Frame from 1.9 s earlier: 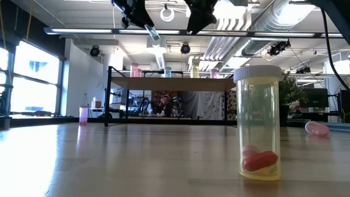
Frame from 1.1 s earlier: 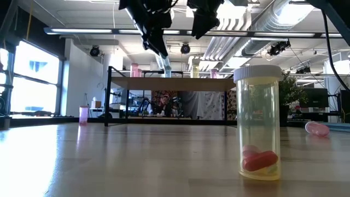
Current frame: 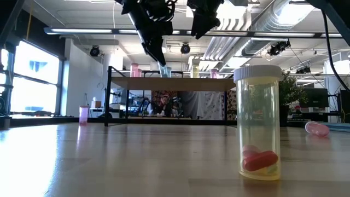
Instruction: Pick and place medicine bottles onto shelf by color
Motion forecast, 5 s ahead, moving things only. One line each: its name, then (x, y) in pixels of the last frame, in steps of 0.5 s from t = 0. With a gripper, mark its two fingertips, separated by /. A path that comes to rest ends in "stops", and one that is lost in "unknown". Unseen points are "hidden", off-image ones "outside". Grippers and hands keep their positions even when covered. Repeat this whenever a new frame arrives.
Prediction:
blue medicine bottle: (163, 70) (161, 70) (164, 71) (164, 71) hidden hidden hidden hidden hidden (154, 73) (156, 59)
robot's left gripper: (163, 64)/(164, 64) (162, 65)/(162, 65) (164, 67)/(164, 67) (164, 69)/(164, 69) (163, 69)/(163, 69) (158, 69)/(159, 69) (153, 72)/(152, 72) (150, 76)/(149, 77) (150, 76)/(150, 76) (149, 75)/(149, 75) (152, 59)/(151, 59)
robot's right gripper: (192, 36)/(196, 39) (192, 36)/(196, 39) (192, 36)/(196, 39) (192, 36)/(197, 39) (192, 36)/(197, 39) (192, 36)/(197, 39) (192, 36)/(197, 39) (192, 36)/(196, 39) (192, 36)/(196, 39) (192, 36)/(196, 39) (190, 27)/(192, 34)

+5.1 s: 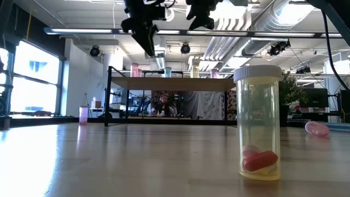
blue medicine bottle: (157, 55) hidden hidden hidden hidden hidden hidden (186, 24) (184, 23) (179, 19) (173, 14)
robot's left gripper: (153, 55)/(151, 55) (157, 36)/(155, 38) (173, 8)/(170, 11) outside outside outside outside outside/(173, 5) (164, 14)/(167, 11) (168, 11)/(170, 3) (168, 11)/(170, 3)
robot's right gripper: (189, 22)/(191, 31) (186, 4)/(189, 18) outside/(189, 3) outside outside outside outside (187, 22)/(189, 27) (185, 25)/(186, 29) (183, 24)/(183, 27) (177, 19)/(176, 22)

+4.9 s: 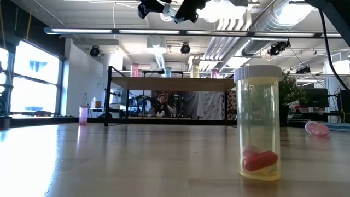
blue medicine bottle: (173, 14) (172, 15) (170, 14) (170, 16) (166, 22) (161, 31) (160, 40) (157, 54) (154, 68) stops
robot's left gripper: (168, 11)/(171, 3) (165, 14)/(167, 6) (166, 14)/(167, 8) (166, 14)/(167, 9) (161, 20)/(162, 17) (156, 22)/(157, 20) (157, 42)/(158, 40) (152, 51)/(152, 50) (153, 61)/(152, 61) stops
robot's right gripper: (177, 19)/(177, 22) (175, 19)/(175, 23) (173, 17)/(173, 20) (173, 17)/(173, 20) (176, 20)/(176, 26) (183, 27)/(184, 32) stops

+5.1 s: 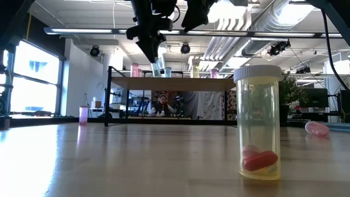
blue medicine bottle: (156, 68) (154, 67) (155, 68) (156, 68) (160, 68) (161, 70) (162, 70) (164, 70) stops
robot's left gripper: (155, 61)/(153, 62) (153, 62)/(151, 62) (155, 63)/(152, 64) (156, 63)/(153, 63) (161, 61)/(158, 62) (161, 61)/(157, 62) (159, 60)/(156, 62) (158, 60)/(155, 62) (161, 59)/(158, 61) (160, 58)/(158, 61) (157, 45)/(157, 44)
robot's right gripper: (183, 27)/(185, 32) (183, 27)/(185, 32) (183, 27)/(185, 32) (183, 27)/(185, 32) (183, 27)/(185, 32) (183, 27)/(185, 32) (182, 26)/(184, 31) (182, 26)/(184, 31) (182, 26)/(184, 31) (182, 26)/(184, 31) (192, 18)/(194, 24)

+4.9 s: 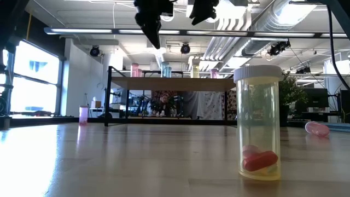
robot's left gripper: (157, 49)/(156, 49) (149, 29)/(148, 23) (135, 10)/(131, 1) (123, 2)/outside outside outside (122, 5)/outside (123, 7)/outside stops
robot's right gripper: (189, 20)/(192, 26) (202, 14)/(205, 22) (209, 12)/(213, 20) (238, 18)/(243, 29) outside/(257, 13) (327, 45)/(323, 53) outside outside outside outside outside

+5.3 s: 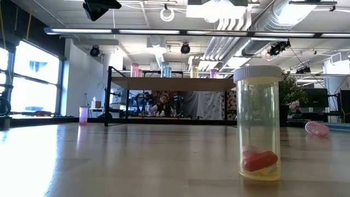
robot's left gripper: (123, 9)/outside (123, 9)/outside (122, 4)/outside outside outside outside outside outside outside outside (173, 14)/(174, 10)
robot's right gripper: outside outside (227, 3)/(235, 17) outside outside outside outside outside outside outside outside

